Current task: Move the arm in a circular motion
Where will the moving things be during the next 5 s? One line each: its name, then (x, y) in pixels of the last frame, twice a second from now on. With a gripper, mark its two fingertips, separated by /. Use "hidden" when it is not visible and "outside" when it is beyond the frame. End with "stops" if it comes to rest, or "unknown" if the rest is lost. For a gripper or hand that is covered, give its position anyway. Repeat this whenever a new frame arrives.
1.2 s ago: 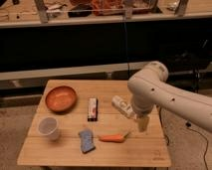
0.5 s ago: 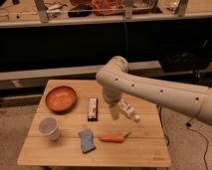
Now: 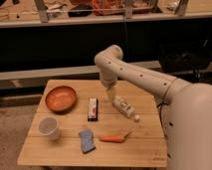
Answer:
robot's right gripper: (111, 102)/(102, 86) (127, 95)/(119, 79) (143, 106)/(137, 87) (146, 126)/(141, 102) (126, 133)/(119, 108) (109, 116)/(101, 96) (113, 98)/(106, 80) (132, 97)/(126, 78) (147, 114)/(142, 92) (147, 134)/(142, 109) (123, 135)/(117, 110)

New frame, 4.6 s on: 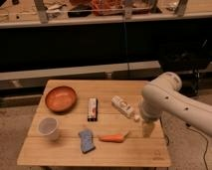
robot's right gripper: (144, 136)/(138, 111) (118, 133)/(112, 109) (98, 112)/(92, 93) (101, 103)/(97, 85) (123, 104)/(119, 86) (147, 111)/(144, 91) (168, 126)/(164, 103) (164, 129)/(158, 105) (139, 130)/(132, 106) (114, 131)/(106, 107) (99, 119)/(90, 97)

